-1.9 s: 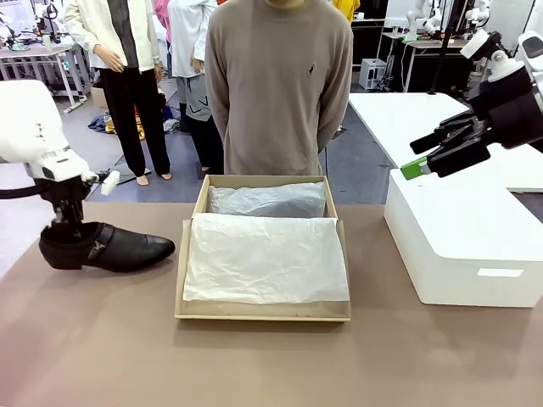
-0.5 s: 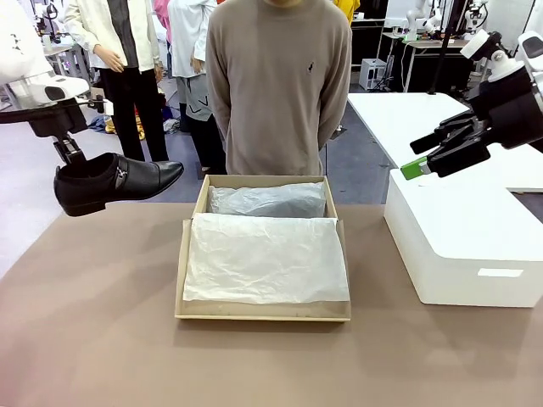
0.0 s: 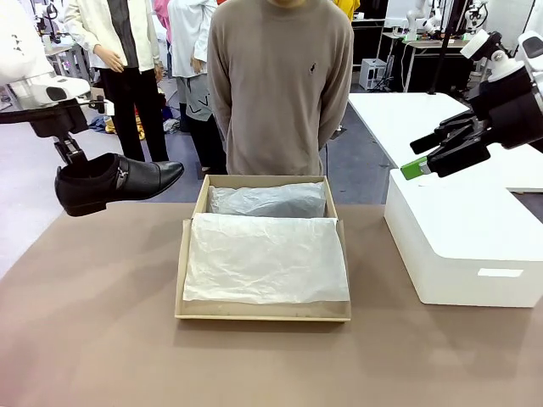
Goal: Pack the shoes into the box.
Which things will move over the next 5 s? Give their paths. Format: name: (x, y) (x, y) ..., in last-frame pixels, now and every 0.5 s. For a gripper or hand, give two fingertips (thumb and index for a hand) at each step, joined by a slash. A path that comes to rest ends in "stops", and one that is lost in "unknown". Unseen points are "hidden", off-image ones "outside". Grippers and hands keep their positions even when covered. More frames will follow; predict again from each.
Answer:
black leather shoe: (116, 181) (137, 162) (174, 159) (168, 161) (187, 159) (208, 164) (220, 166) (218, 165) (238, 167) (256, 170) (259, 170)
robot's left gripper: (90, 187)/(89, 186) (115, 169)/(113, 169) (157, 168)/(155, 168) (153, 170)/(150, 170) (174, 167)/(171, 168) (213, 173)/(210, 175) (212, 175)/(209, 176) (213, 175)/(210, 177) (247, 172)/(245, 174) (277, 179)/(276, 181) (276, 180)/(275, 181)

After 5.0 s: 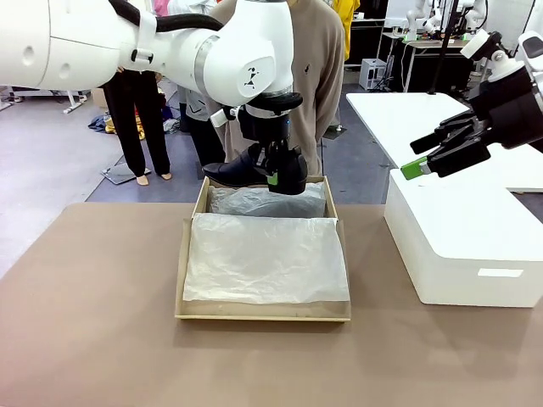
black leather shoe: (259, 170) (264, 176) (269, 184) (271, 193) (271, 198) (270, 203) (269, 215) (268, 221) stops
robot's left gripper: (276, 180)/(275, 181) (285, 182)/(284, 184) (291, 191)/(290, 193) (295, 200)/(295, 202) (295, 205)/(294, 207) (296, 209)/(296, 211) (298, 197)/(294, 211) (295, 165)/(290, 187) (296, 168)/(291, 190) (296, 168)/(291, 190) (298, 165)/(286, 186)

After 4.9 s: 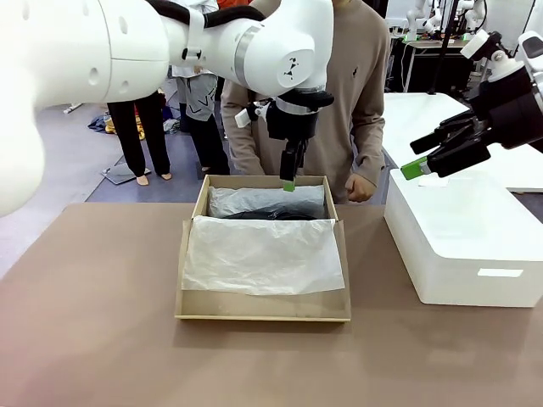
white tissue paper: (263, 255) (263, 255) (263, 255) (263, 255) (263, 255) (263, 255) (264, 228) (265, 194) (267, 189) (268, 200) (266, 206)
hand on the left: outside (285, 176)/(279, 183) (272, 186)/(268, 195) (251, 205)/(251, 214) (242, 212)/(243, 222) (241, 202)/(238, 216) (235, 178)/(229, 190) (238, 158)/(237, 167) (254, 158)/(247, 174) (252, 174)/(233, 191) (253, 168)/(242, 179)
hand on the right: (347, 188)/(350, 198) (342, 189)/(346, 197) (322, 196)/(326, 203) (293, 206)/(297, 214) (285, 215)/(289, 224) (297, 214)/(304, 223) (308, 191)/(312, 198) (313, 171)/(312, 178) (305, 167)/(306, 175) (291, 169)/(294, 178) (298, 157)/(302, 170)
robot's left gripper: (299, 167)/(290, 188) (268, 154)/(240, 169) (235, 147)/(192, 153) (219, 151)/(175, 155) (222, 151)/(178, 155) (193, 149)/(154, 145) (145, 152)/(121, 144) (128, 159)/(115, 150) (129, 159)/(116, 150) (127, 163)/(124, 151) (126, 176)/(130, 164)

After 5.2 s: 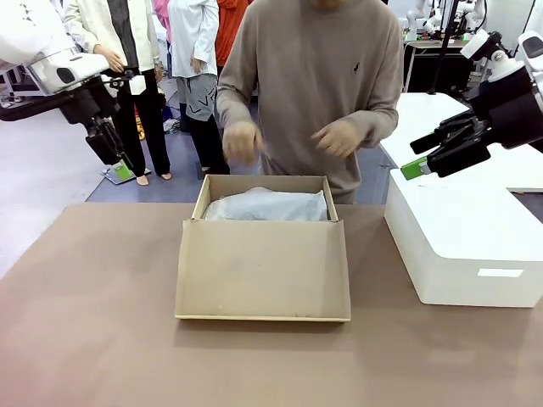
hand on the left: (262, 149)/(252, 163) (282, 170)/(274, 176) (252, 178)/(245, 187) outside outside outside outside outside outside outside outside
hand on the right: (312, 137)/(317, 148) (353, 191)/(356, 197) (348, 195)/(351, 199) (331, 190)/(332, 196) outside outside outside outside outside outside outside
robot's left gripper: (127, 177)/(130, 169) (127, 174)/(127, 172) (127, 172)/(127, 172) (130, 174)/(130, 174) (150, 194)/(150, 194) (149, 214)/(149, 214) (151, 215)/(151, 215) (153, 221)/(153, 221) (160, 234)/(160, 234) (166, 243)/(166, 243) (173, 249)/(173, 249)

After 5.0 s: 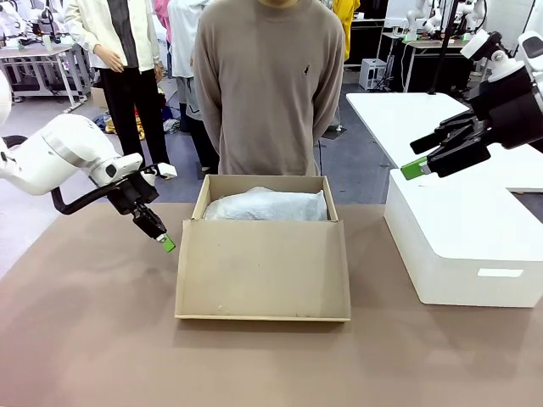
cardboard shoebox lid: (263, 270) (263, 270) (263, 270) (264, 269) (265, 264) (266, 249) (266, 220) (267, 182) (266, 174) (266, 195) (266, 196)
robot's left gripper: (173, 249)/(173, 249) (180, 254)/(180, 254) (190, 258)/(190, 258) (195, 260)/(195, 260) (192, 260)/(192, 260) (195, 246)/(195, 246) (196, 234)/(196, 234) (197, 211)/(197, 211) (198, 186)/(198, 186) (193, 173)/(193, 173) (194, 175)/(194, 175)

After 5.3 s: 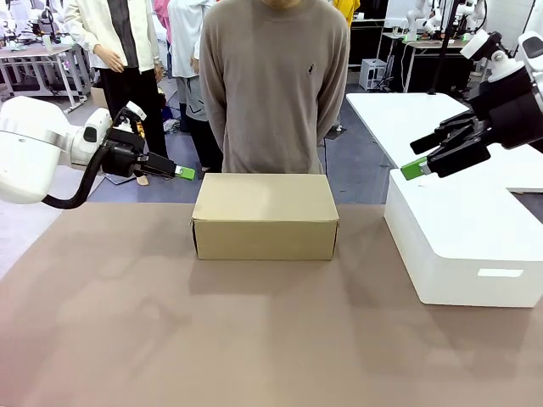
robot's left gripper: (194, 175)/(194, 175) (194, 175)/(194, 175) (169, 176)/(169, 176) (147, 175)/(143, 171) (130, 171)/(121, 160) (135, 174)/(127, 160) (135, 174)/(126, 161) (135, 174)/(126, 161) (127, 168)/(116, 153) (124, 168)/(112, 152) (124, 168)/(111, 151)
robot's right gripper: (413, 149)/(405, 173) (413, 149)/(405, 173) (413, 149)/(405, 173) (413, 147)/(404, 171) (381, 122)/(363, 141) (340, 135)/(321, 157) (341, 135)/(322, 157) (340, 135)/(320, 157) (311, 151)/(288, 168) (292, 161)/(273, 172) (279, 167)/(271, 171)

